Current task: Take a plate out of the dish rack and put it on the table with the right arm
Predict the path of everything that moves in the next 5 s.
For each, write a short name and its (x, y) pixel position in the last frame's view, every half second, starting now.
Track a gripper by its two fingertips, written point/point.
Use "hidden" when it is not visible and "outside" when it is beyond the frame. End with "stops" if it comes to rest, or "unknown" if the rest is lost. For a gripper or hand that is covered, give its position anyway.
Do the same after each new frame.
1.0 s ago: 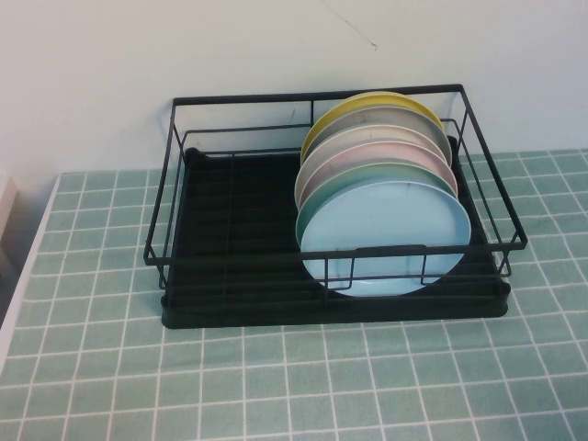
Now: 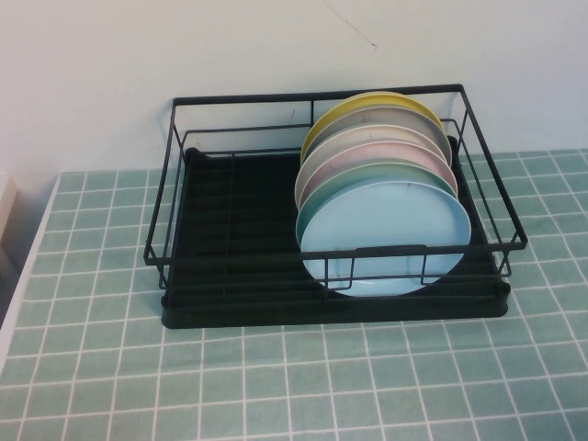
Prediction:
light blue plate: (386, 238) (386, 238) (386, 238) (386, 238) (386, 238) (387, 237) (386, 236) (386, 236) (387, 236) (385, 235) (397, 288)
robot's right gripper: outside outside outside outside (462, 193)/(462, 159) (427, 203)/(425, 165) (422, 201)/(421, 171) (425, 202)/(423, 162) (431, 202)/(428, 159) (418, 220)/(415, 180) (433, 156)/(434, 147)

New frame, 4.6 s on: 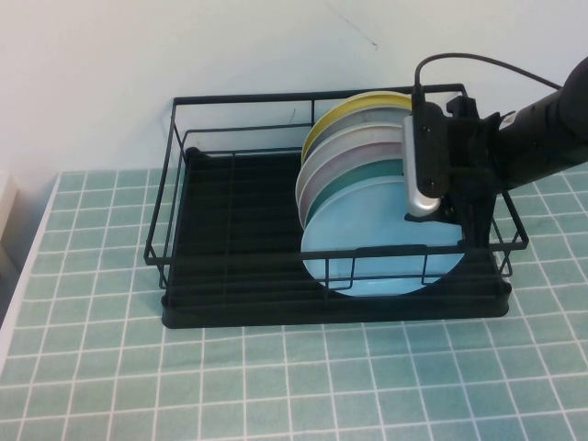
light blue plate: (385, 235) (399, 301) (414, 367) (397, 406) (392, 421) (403, 439) stops
robot's right gripper: (416, 214)/(413, 177) (461, 118)/(463, 109) (586, 282)/outside (447, 356)/(452, 352) (425, 359)/(441, 336) (470, 289)/(481, 271) (535, 191)/(535, 191) outside outside outside outside

